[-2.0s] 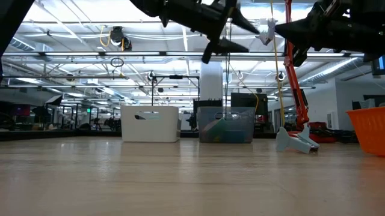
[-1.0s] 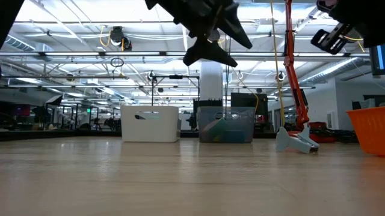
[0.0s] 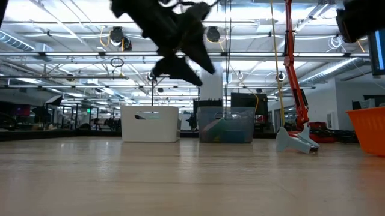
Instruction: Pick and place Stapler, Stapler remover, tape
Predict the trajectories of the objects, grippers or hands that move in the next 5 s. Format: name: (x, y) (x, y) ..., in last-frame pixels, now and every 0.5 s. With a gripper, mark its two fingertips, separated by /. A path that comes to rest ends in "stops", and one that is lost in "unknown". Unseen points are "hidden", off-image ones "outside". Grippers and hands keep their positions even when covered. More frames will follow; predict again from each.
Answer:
robot's left gripper: (204, 84)/(216, 72) (189, 74)/(197, 62) (189, 75)/(196, 63) (189, 74)/(196, 63) (192, 71)/(200, 58) (209, 47)/(218, 28) (207, 49)/(217, 31) (187, 40)/(194, 21) (150, 42)/(151, 22) stops
robot's right gripper: outside outside outside outside (368, 41)/(369, 43) (322, 31)/(322, 32) (311, 78)/(311, 83) (297, 93)/(299, 101) (301, 115)/(305, 121) (300, 123)/(305, 129) (297, 129)/(302, 134)

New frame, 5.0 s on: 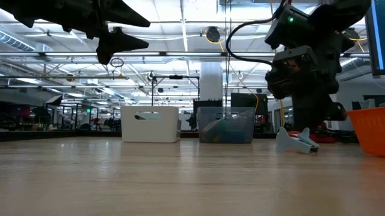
light blue staple remover: (297, 141) (297, 141) (297, 141) (298, 141) (299, 139) (298, 78) hidden hidden hidden hidden hidden
robot's right gripper: (297, 129)/(302, 134) (297, 129)/(302, 135) (303, 131)/(308, 136) (301, 132)/(306, 136) (298, 133)/(299, 133) (285, 85)/(285, 85) outside outside outside outside outside

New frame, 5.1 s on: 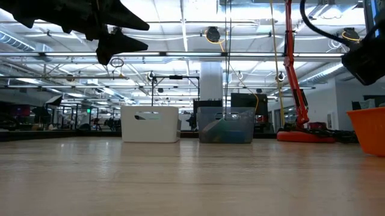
robot's left gripper: (149, 46)/(150, 27) (149, 46)/(150, 27) (152, 26)/(150, 5) (131, 16)/outside (110, 17)/outside (106, 28)/(99, 12) (98, 33)/(90, 17) (98, 48)/(91, 34) (98, 49)/(92, 36) (98, 52)/(92, 40) (88, 41)/(77, 27)
robot's right gripper: outside outside (324, 35)/(323, 35) (319, 4)/(318, 5) outside (327, 3)/(326, 5) (330, 12)/(329, 13) (340, 43)/(339, 45) (320, 50)/(319, 52) (311, 54)/(310, 55) (311, 54)/(310, 55)

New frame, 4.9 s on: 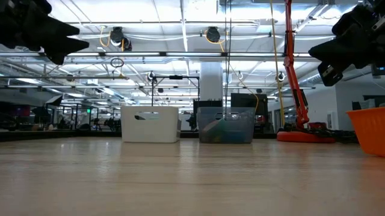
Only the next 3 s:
robot's left gripper: (89, 44)/(80, 31) (86, 48)/(72, 36) (86, 51)/(72, 38) stops

